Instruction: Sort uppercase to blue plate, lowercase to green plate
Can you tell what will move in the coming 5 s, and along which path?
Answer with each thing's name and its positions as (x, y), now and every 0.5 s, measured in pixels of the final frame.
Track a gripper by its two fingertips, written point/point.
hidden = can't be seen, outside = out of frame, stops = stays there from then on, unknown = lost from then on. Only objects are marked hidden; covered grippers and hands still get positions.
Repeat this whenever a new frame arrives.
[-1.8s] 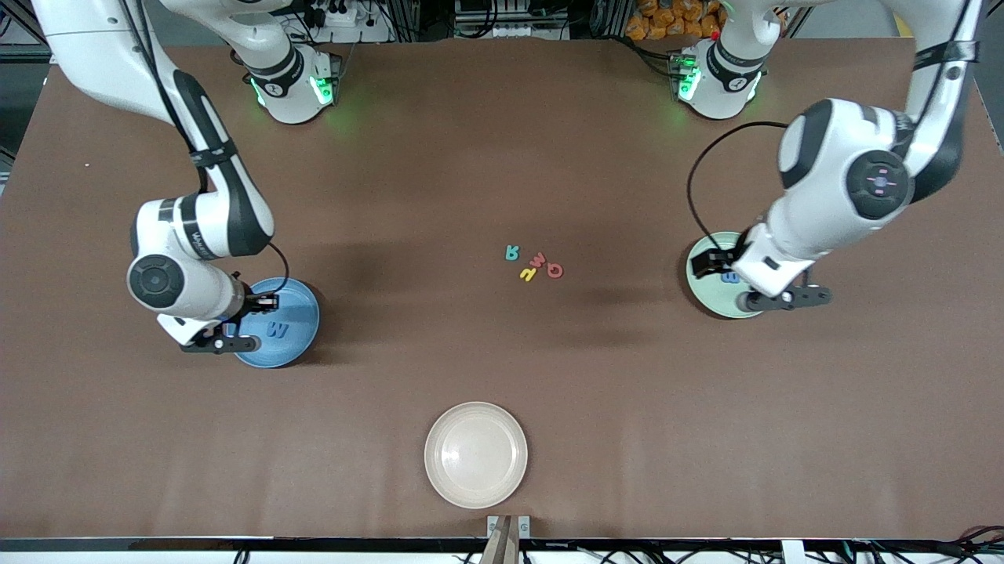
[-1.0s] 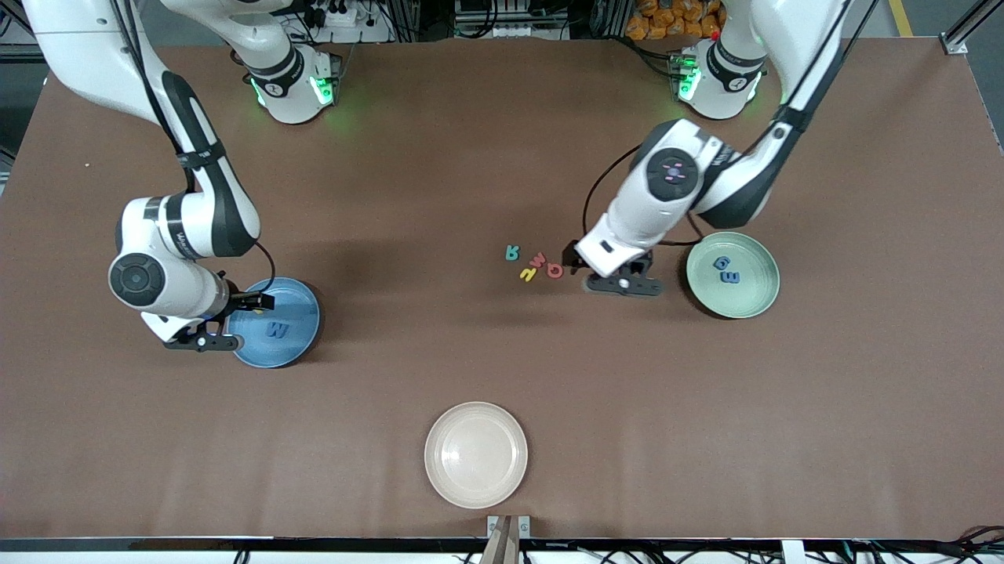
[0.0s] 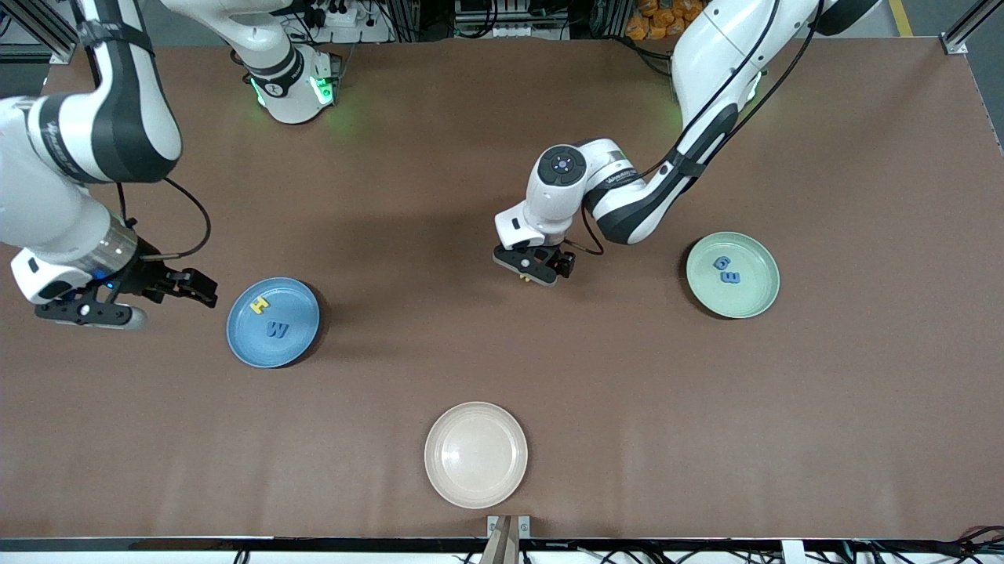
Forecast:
robot's left gripper: (514, 258)/(551, 275) (518, 263)/(543, 276) (517, 260)/(540, 273) (517, 265)/(536, 276) (516, 266)/(534, 277) (520, 271)/(532, 278) (524, 282)/(533, 287) (592, 306)/(603, 310) (688, 298)/(701, 302) (720, 283)/(732, 285) (719, 278)/(748, 283)
robot's right gripper: (163, 298)/(212, 302) (146, 281)/(196, 286) (138, 274)/(188, 278) (128, 268)/(178, 271) (126, 264)/(177, 268) (103, 250)/(158, 254) (87, 247)/(146, 252) (85, 247)/(145, 250) (90, 247)/(150, 249) (146, 244)/(207, 242) (195, 246)/(254, 241)

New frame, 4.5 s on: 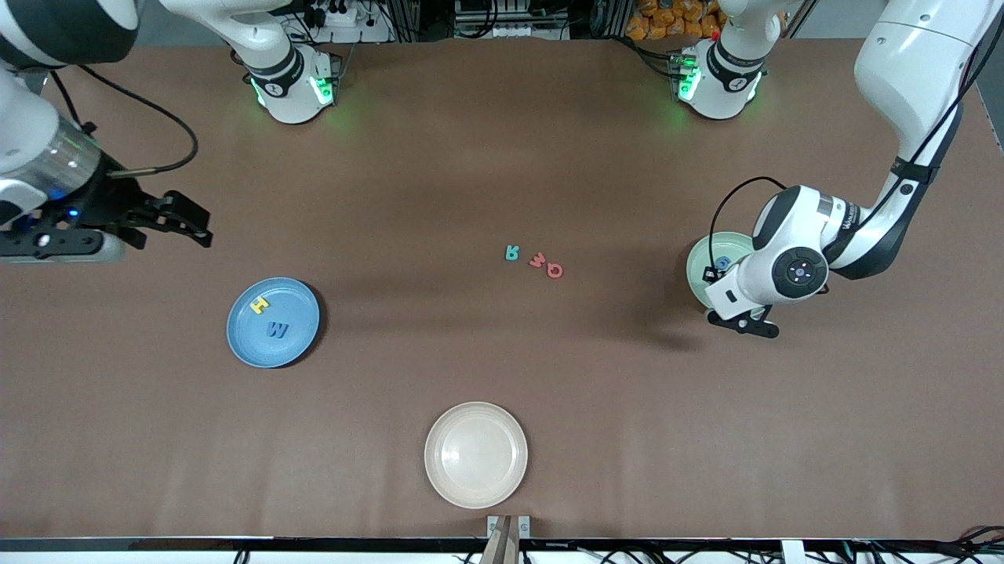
robot's left gripper: (720, 282)/(732, 285) (719, 278)/(749, 283) (751, 291)/(799, 293) (794, 292)/(849, 287) (853, 267)/(911, 257) (879, 254)/(941, 242) (875, 245)/(937, 234) (875, 238)/(936, 230) (871, 237)/(932, 229) stops
robot's right gripper: (148, 244)/(209, 242) (196, 246)/(256, 241) (284, 243)/(341, 240) (415, 237)/(466, 236) (481, 238)/(526, 237) (488, 238)/(526, 236) (494, 246)/(527, 245) (493, 246)/(521, 248) (497, 247)/(518, 248) (506, 252)/(517, 253) (485, 266)/(498, 267)

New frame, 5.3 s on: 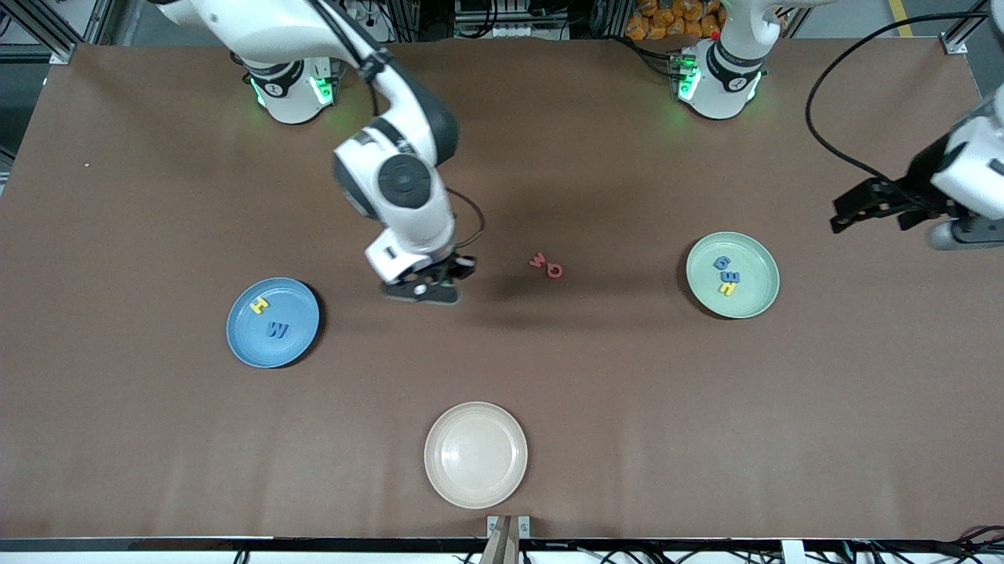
teal letter R: hidden (314, 299) hidden hidden hidden (301, 320) stops
robot's left gripper: (833, 229)/(894, 225) (703, 244)/(759, 254) (602, 262)/(649, 273) (543, 256)/(586, 266) (514, 255)/(553, 266) (511, 253)/(544, 264) (515, 255)/(541, 264) (515, 256)/(540, 265) (517, 257)/(542, 267) (521, 258)/(543, 267) (525, 261)/(541, 267)
robot's right gripper: (433, 278)/(446, 280) (302, 294)/(316, 295) (282, 301)/(294, 302) (283, 309)/(298, 311) (259, 318)/(302, 322) (218, 316)/(265, 322) (162, 292)/(215, 300) (117, 257)/(176, 267) (92, 247)/(154, 253) stops

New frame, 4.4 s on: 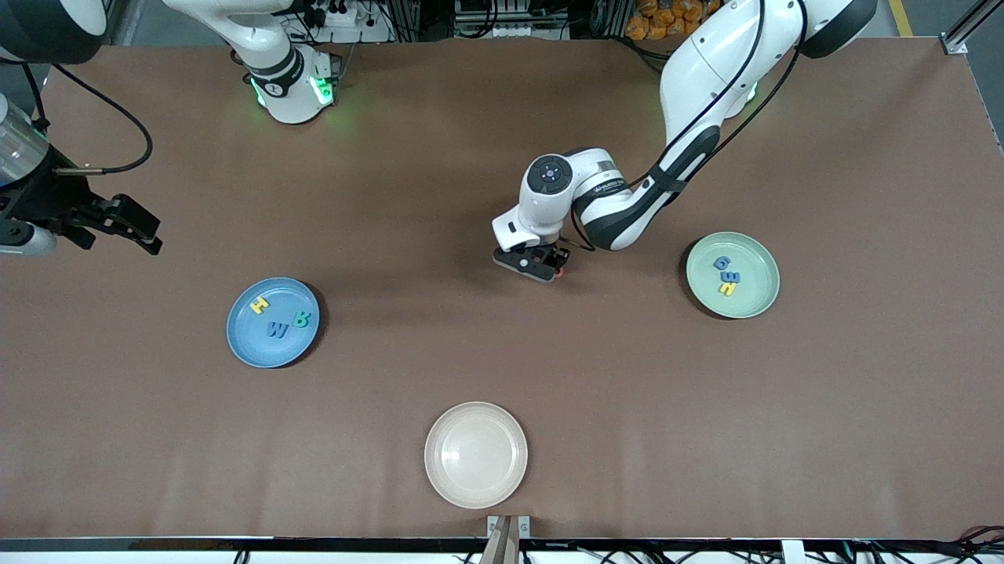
robot's left gripper: (520, 257)/(543, 267) (524, 260)/(543, 267) (527, 262)/(538, 266) (544, 274)/(555, 278) (606, 288)/(618, 292) (697, 293)/(711, 297) (739, 288)/(752, 291) (732, 287)/(762, 292) (729, 292)/(772, 297) (771, 286)/(824, 283) (847, 268)/(912, 264)
robot's right gripper: (95, 245)/(157, 250) (97, 245)/(159, 250) (97, 245)/(157, 248) (87, 243)/(149, 245) (104, 244)/(166, 244) (174, 254)/(234, 249) (295, 275)/(351, 266) (415, 292)/(463, 278) (505, 283)/(547, 268) (540, 290)/(577, 275) (556, 285)/(589, 270)

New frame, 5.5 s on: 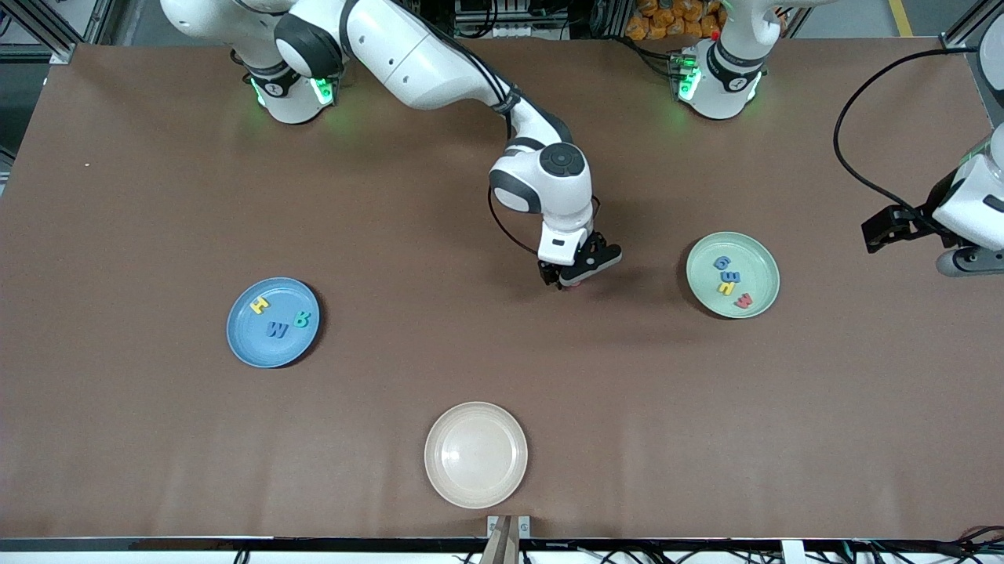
robot's left gripper: (871, 248)/(941, 242) (854, 243)/(924, 239) (857, 243)/(926, 239) (854, 242)/(923, 239) (848, 242)/(917, 240) (846, 241)/(914, 239) (851, 241)/(911, 238) (849, 237)/(909, 233) (837, 225)/(898, 223) (866, 212)/(934, 207) (881, 192)/(953, 187)
robot's right gripper: (559, 286)/(590, 271) (558, 287)/(587, 273) (565, 288)/(582, 280) (565, 287)/(578, 281) (519, 299)/(536, 295) (346, 302)/(366, 300) (245, 300)/(262, 301) (254, 307)/(269, 307) (270, 312)/(289, 313) (242, 305)/(283, 306) (189, 295)/(234, 297)

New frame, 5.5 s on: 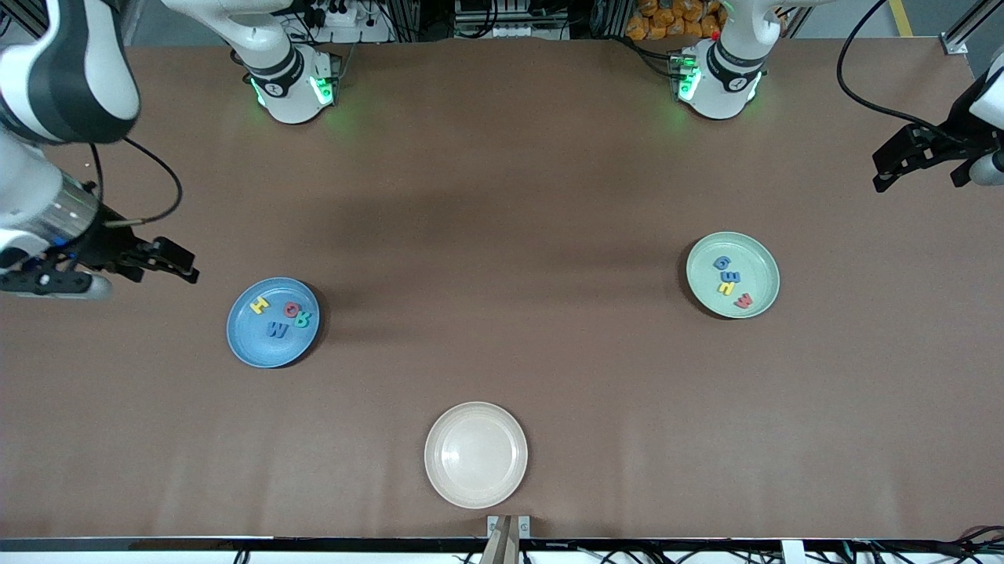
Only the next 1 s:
robot's right gripper: (143, 277)/(194, 278) (99, 249)/(155, 250) (86, 243)/(143, 245)

